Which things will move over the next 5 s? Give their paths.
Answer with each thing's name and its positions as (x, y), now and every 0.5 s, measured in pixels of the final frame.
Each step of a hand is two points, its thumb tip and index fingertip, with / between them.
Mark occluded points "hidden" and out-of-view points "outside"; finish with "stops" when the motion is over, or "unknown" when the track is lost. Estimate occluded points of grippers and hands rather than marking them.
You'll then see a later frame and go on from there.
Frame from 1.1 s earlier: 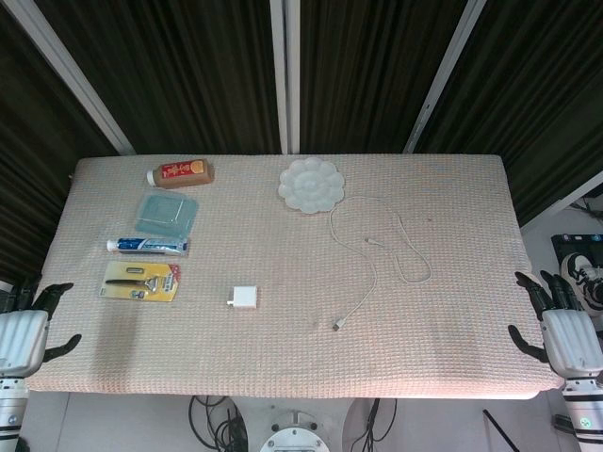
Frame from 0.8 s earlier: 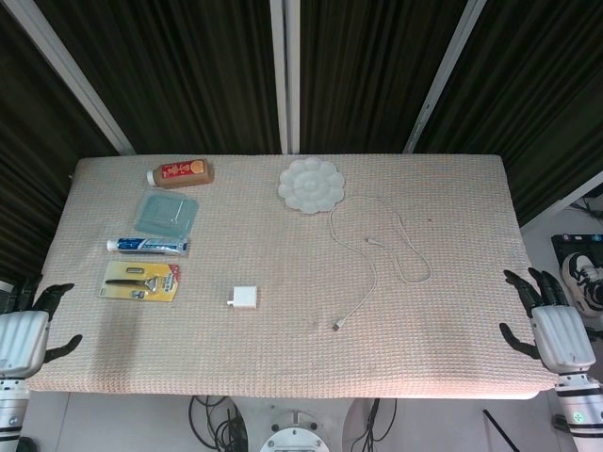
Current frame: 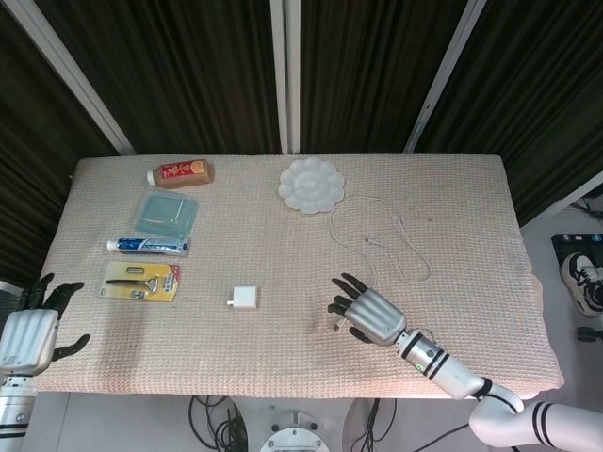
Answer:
white USB cable: (377, 250) (377, 250) (377, 250) (377, 250) (377, 250) (378, 249) (380, 247) (386, 243) stops
left robot hand: (89, 335)/(83, 284) (89, 337)/(83, 287) (91, 338)/(86, 288) (91, 339)/(87, 288) (92, 339)/(87, 289) (107, 331)/(107, 282) (140, 315)/(153, 266) (211, 309)/(231, 268) (232, 310)/(250, 276) (243, 315)/(253, 283) (246, 305)/(250, 276)
right robot hand: (350, 329)/(329, 310) (345, 325)/(334, 315) (346, 326)/(336, 318) (344, 325)/(336, 318) (341, 324)/(335, 317) (345, 317)/(340, 310) (356, 299)/(351, 293) (386, 271)/(382, 264) (397, 274)/(392, 266) (403, 276)/(399, 269) (395, 274)/(392, 268)

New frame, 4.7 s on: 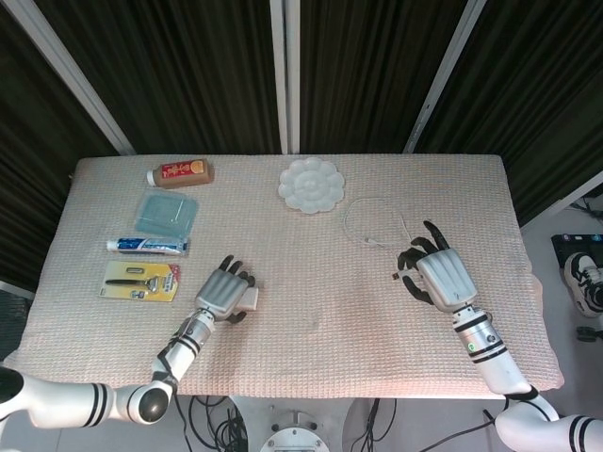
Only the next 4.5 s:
white USB charger: (245, 299) (243, 288) (241, 274) (249, 262) (260, 260) (264, 258) (267, 258) (268, 259) (264, 260) (249, 270)
white USB cable: (392, 243) (388, 243) (381, 241) (369, 239) (365, 238) (364, 238) (364, 238) (364, 238) (363, 239) (358, 243)
left robot hand: (245, 313)/(253, 282) (247, 300)/(248, 271) (248, 285)/(243, 256) (255, 274)/(248, 242) (266, 273)/(259, 240) (271, 272)/(265, 239) (273, 271)/(268, 238) (274, 272)/(270, 238) (270, 273)/(265, 240) (246, 287)/(252, 251)
right robot hand: (404, 276)/(400, 269) (389, 274)/(386, 267) (355, 267)/(351, 260) (303, 258)/(299, 251) (290, 256)/(287, 249) (286, 255)/(283, 249) (285, 256)/(281, 250) (285, 257)/(281, 251) (294, 259)/(286, 240) (341, 252)/(330, 213)

